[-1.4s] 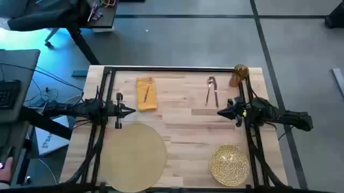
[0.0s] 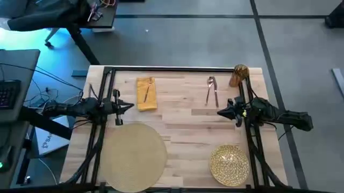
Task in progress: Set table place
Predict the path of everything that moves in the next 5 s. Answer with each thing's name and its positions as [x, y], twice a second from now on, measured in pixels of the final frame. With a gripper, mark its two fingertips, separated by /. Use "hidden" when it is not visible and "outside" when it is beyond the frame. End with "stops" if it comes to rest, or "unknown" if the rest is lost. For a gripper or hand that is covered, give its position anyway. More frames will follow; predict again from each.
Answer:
metal fork: [148, 90] [148, 90] [148, 90] [148, 90] [150, 89] [152, 89] [154, 89] [166, 94] [175, 97] stops
left gripper: [134, 105]/[134, 105] [138, 99]/[140, 100] [142, 94]/[145, 94] [146, 88]/[150, 89] [148, 89]/[151, 89] [150, 89]/[153, 89] [152, 89]/[154, 90] [165, 95]/[166, 96] [174, 99]/[175, 100] stops
right gripper: [217, 113]/[217, 113] [217, 113]/[217, 113] [217, 113]/[217, 113] [217, 113]/[217, 113] [217, 113]/[217, 113] [217, 113]/[217, 113] [217, 113]/[217, 113] [217, 100]/[217, 101] [210, 89]/[210, 91] [188, 85]/[187, 89] [180, 86]/[179, 89]

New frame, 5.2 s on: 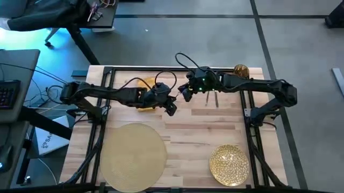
metal fork: [176, 95] [185, 95] [194, 94] [202, 92] [205, 89] [205, 90] [205, 90] [205, 90] [205, 90] [205, 90] hidden
yellow cloth napkin: [146, 94] [146, 94] [146, 94] [146, 94] [146, 94] [146, 94] [146, 94] [148, 93] [155, 90] [179, 84] [173, 93]
left gripper: [175, 98]/[176, 99] [173, 103]/[172, 106] [170, 107]/[168, 112] [169, 111]/[165, 117] [167, 110]/[163, 116] [158, 106]/[151, 111] [150, 101]/[140, 102] [148, 98]/[144, 99] [150, 94]/[148, 95] [166, 81]/[165, 82] [168, 86]/[166, 88]
right gripper: [178, 88]/[178, 90] [186, 86]/[187, 87] [195, 84]/[196, 85] [202, 82]/[204, 83] [205, 80]/[207, 82] [200, 77]/[207, 80] [195, 84]/[194, 91] [195, 88]/[192, 95] [196, 88]/[193, 95] [202, 83]/[199, 90] [192, 94]/[191, 101]

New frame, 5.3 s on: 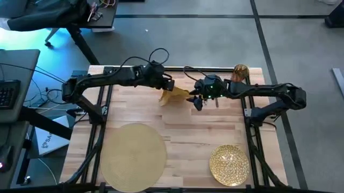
yellow cloth napkin: [174, 95] [175, 95] [177, 96] [175, 101] [173, 105] [172, 106] [170, 98] [173, 86] [179, 108] [177, 113] [178, 116]
left gripper: [168, 88]/[167, 90] [171, 90]/[170, 91] [171, 87]/[170, 88] [169, 88]/[166, 89] [167, 89]/[162, 91] [167, 90]/[163, 92] [173, 75]/[171, 77] [171, 70]/[170, 72] [167, 115]/[165, 119] [158, 121]/[153, 127] [142, 118]/[137, 124]
right gripper: [189, 93]/[187, 100] [188, 95]/[187, 100] [185, 112]/[186, 113] [188, 109]/[189, 111] [191, 107]/[192, 109] [194, 112]/[195, 114] [195, 113]/[195, 115] [197, 97]/[197, 99] [196, 96]/[196, 99] [183, 100]/[182, 106] [168, 100]/[169, 105]

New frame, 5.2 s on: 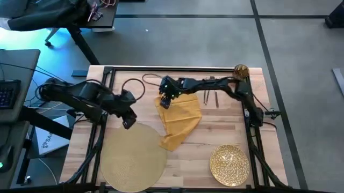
yellow cloth napkin: [178, 116] [179, 117] [175, 117] [174, 117] [175, 116] [174, 116] [170, 116] [165, 118] [157, 121] stops
left gripper: [134, 114]/[129, 120] [134, 109]/[129, 117] [140, 102]/[135, 111] [154, 103]/[151, 109] [164, 105]/[162, 106] [168, 102]/[167, 104] [163, 98]/[163, 100] [159, 96]/[158, 98] stops
right gripper: [162, 98]/[164, 103] [164, 100]/[166, 101] [170, 98]/[171, 100] [170, 96]/[171, 98] [171, 95]/[173, 97] [173, 95]/[175, 97] [177, 94]/[178, 97] [177, 92]/[177, 98] [170, 91]/[170, 99] [168, 94]/[166, 101] [167, 100]/[165, 108]

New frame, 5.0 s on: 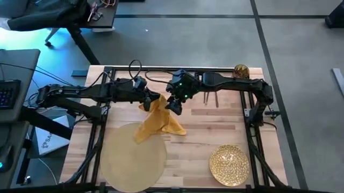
yellow cloth napkin: [158, 121] [158, 120] [159, 120] [162, 117] [162, 117] [162, 119] [161, 114] [159, 108] [160, 103] [164, 101] [168, 101]
left gripper: [160, 95]/[160, 96] [160, 93]/[159, 94] [158, 98]/[157, 100] [150, 106]/[148, 111] [156, 92]/[158, 101] [168, 93]/[167, 101] [168, 85]/[167, 91] [165, 74]/[164, 78] [160, 69]/[160, 71] [154, 73]/[153, 74] [150, 76]/[149, 77]
right gripper: [167, 100]/[165, 108] [167, 106]/[170, 112] [167, 103]/[169, 106] [170, 89]/[171, 91] [170, 94]/[171, 95] [170, 96]/[171, 97] [173, 103]/[174, 104] [176, 111]/[177, 113] [181, 113]/[182, 115] [188, 106]/[189, 107] [192, 99]/[193, 100]

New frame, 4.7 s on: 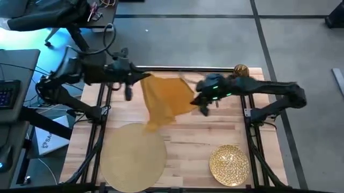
yellow cloth napkin: [166, 100] [169, 102] [171, 103] [174, 105] stops
left gripper: [151, 74]/[150, 75] [149, 78]/[148, 79] [147, 82]/[146, 83] [146, 86]/[144, 87] [145, 101]/[142, 104] [144, 117]/[141, 121] [145, 128]/[140, 132] [145, 132]/[141, 134] stops
right gripper: [190, 102]/[191, 104] [193, 97]/[194, 98] [195, 91]/[196, 92] [197, 85]/[199, 86] [200, 100]/[201, 103] [204, 115]/[203, 121] [204, 123]/[204, 130] [204, 126]/[205, 132] [206, 130]/[207, 134] [207, 133]/[208, 136] [209, 133]/[210, 136]

